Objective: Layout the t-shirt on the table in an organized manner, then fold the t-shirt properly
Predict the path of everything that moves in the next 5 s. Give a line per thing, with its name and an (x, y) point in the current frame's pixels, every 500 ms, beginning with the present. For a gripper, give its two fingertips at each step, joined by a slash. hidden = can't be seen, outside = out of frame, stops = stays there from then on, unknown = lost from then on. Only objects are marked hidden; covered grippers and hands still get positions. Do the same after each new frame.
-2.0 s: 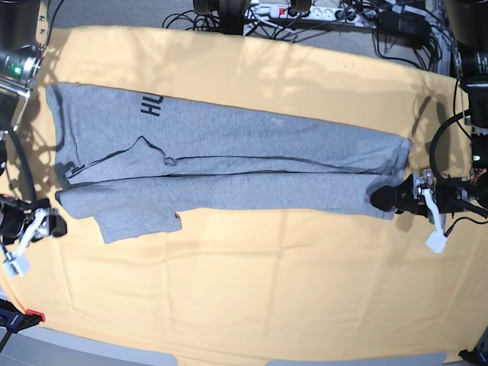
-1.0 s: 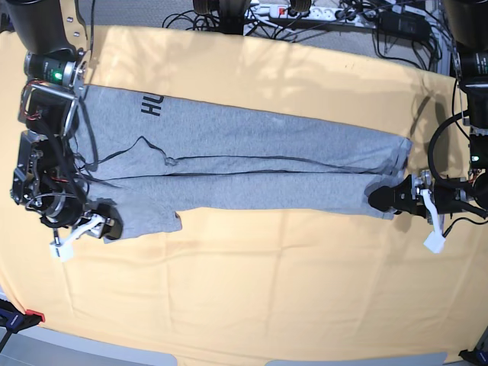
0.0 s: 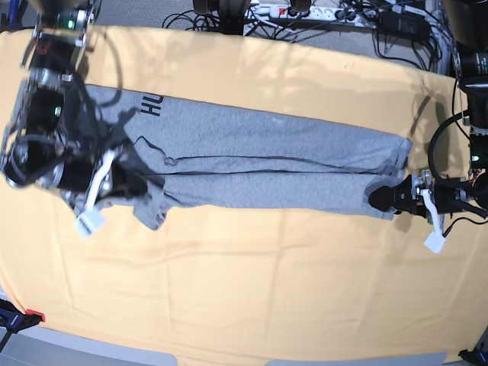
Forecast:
robot's left gripper: (385, 206)/(372, 201) (385, 206)/(373, 201) (408, 224)/(397, 221) (483, 241)/(475, 244) (483, 232)/(474, 235) (426, 230)/(418, 232) (391, 230)/(378, 221) (387, 210)/(377, 204) (384, 202)/(374, 196) (383, 195)/(381, 194) (388, 194)/(388, 194)
robot's right gripper: (147, 193)/(146, 195) (156, 121)/(154, 123) (124, 109)/(123, 111) (115, 115)/(100, 133) (112, 152)/(111, 153) (131, 137)/(130, 138) stops

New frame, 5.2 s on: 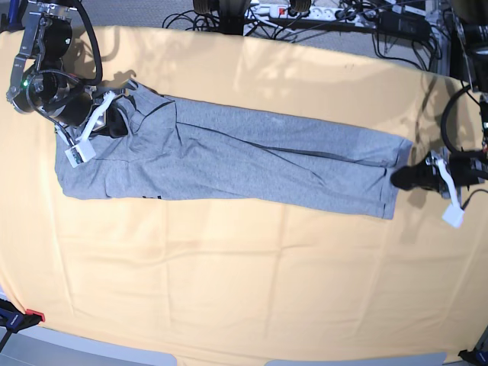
robot's left gripper: (394, 181)/(394, 181) (404, 168)/(404, 168) (408, 161)/(408, 161) (425, 150)/(422, 149) (436, 162)/(421, 155) (474, 192)/(458, 189) (447, 179)/(432, 181) (408, 178)/(391, 178) (385, 173)/(371, 172) (378, 178)/(376, 177) (391, 179)/(389, 178)
robot's right gripper: (131, 135)/(130, 135) (131, 135)/(130, 136) (130, 141)/(129, 141) (129, 137)/(128, 137) (112, 136)/(111, 136) (109, 166)/(108, 166) (108, 144)/(107, 144) (109, 142)/(108, 142) (109, 142)/(108, 142) (108, 148)/(107, 148) (114, 149)/(114, 149)

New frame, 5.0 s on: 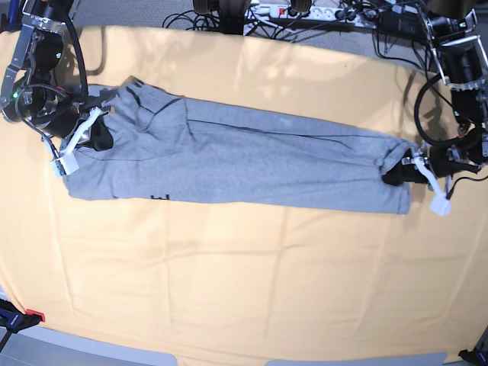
grey t-shirt: (229, 155) (244, 156) (241, 156) (234, 156) (211, 154) (199, 153) (198, 152) (198, 152) (198, 152) (191, 151) (172, 148)
robot's left gripper: (391, 179)/(389, 178) (406, 184)/(404, 183) (394, 187)/(393, 187) (380, 195)/(379, 195) (311, 187)/(310, 185) (277, 187)/(276, 185) (252, 174)/(240, 156) (303, 203)/(303, 203) (382, 199)/(382, 199) (397, 200)/(397, 200) (397, 200)/(397, 200)
robot's right gripper: (114, 149)/(114, 149) (122, 155)/(121, 155) (127, 145)/(126, 146) (128, 145)/(127, 146) (128, 145)/(127, 146) (128, 145)/(127, 146) (128, 145)/(127, 146) (126, 148)/(126, 148) (77, 181)/(55, 180) (96, 143)/(82, 141) (124, 139)/(119, 140)

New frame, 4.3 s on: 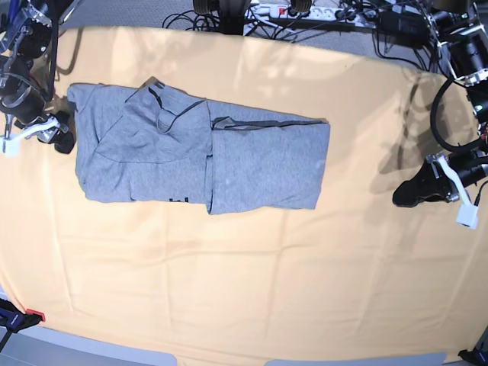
grey t-shirt: (198, 152) (180, 149) (161, 147) (151, 146) (185, 152) (217, 157) (230, 155) (242, 152) (245, 152) (245, 152) (255, 143)
robot's left gripper: (397, 200)/(397, 200) (397, 200)/(397, 200) (397, 200)/(397, 200) (396, 200)/(396, 200) (396, 199)/(396, 199) (394, 198)/(394, 198) (394, 198)/(394, 198) (395, 197)/(394, 197) (389, 196)/(389, 196) (385, 196)/(385, 196) (385, 196)/(385, 196)
robot's right gripper: (78, 150)/(61, 146) (123, 141)/(109, 142) (99, 140)/(96, 141) (72, 157)/(68, 159) (182, 162)/(179, 167) (272, 180)/(270, 185) (315, 172)/(299, 222) (267, 118)/(252, 163) (230, 146)/(201, 177) (221, 163)/(218, 165) (281, 126)/(279, 131)

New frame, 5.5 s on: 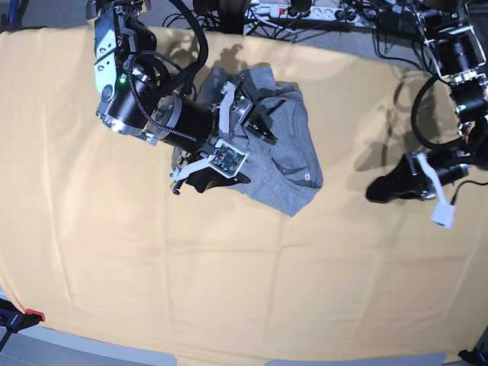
grey t-shirt: (250, 140) (250, 138) (250, 138) (250, 138) (249, 139) (253, 138) (259, 134) (268, 131) stops
robot's left gripper: (371, 196)/(370, 195) (282, 118)/(282, 117) (293, 120)/(282, 91) (288, 94)/(288, 92) (303, 115)/(303, 114) (345, 133)/(345, 132) (356, 101)/(355, 100) (373, 104)/(373, 103) (391, 130)/(371, 100) (339, 120)/(339, 120) (298, 60)/(297, 60)
robot's right gripper: (278, 140)/(256, 177) (198, 204)/(164, 227) (173, 205)/(140, 227) (173, 205)/(140, 227) (176, 198)/(145, 219) (191, 185)/(164, 210) (191, 185)/(164, 210) (191, 185)/(164, 210) (195, 185)/(168, 209) (201, 203)/(200, 204) (209, 196)/(208, 197)

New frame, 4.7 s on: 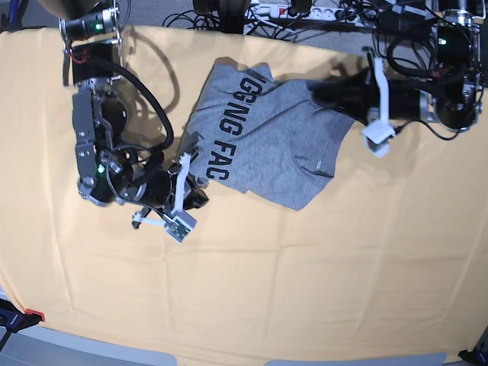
grey t-shirt: (266, 130) (265, 130) (260, 143) (246, 152) (233, 154) (233, 154) (233, 154) (232, 154) (231, 154) (230, 153) (228, 150)
robot's left gripper: (316, 96)/(316, 96) (294, 62)/(294, 61) (306, 138)/(306, 138) (252, 182)/(252, 182) (312, 238)/(312, 238) (306, 173)/(305, 173) (270, 115)/(270, 115) (258, 97)/(258, 97) (264, 95)/(264, 95) (325, 152)/(324, 152) (301, 130)/(301, 129)
robot's right gripper: (211, 201)/(211, 202) (216, 181)/(216, 182) (209, 146)/(209, 147) (213, 108)/(212, 109) (158, 160)/(158, 161) (183, 139)/(183, 140) (217, 122)/(217, 123) (227, 110)/(226, 111) (197, 111)/(196, 112) (178, 149)/(177, 150) (153, 141)/(152, 142)

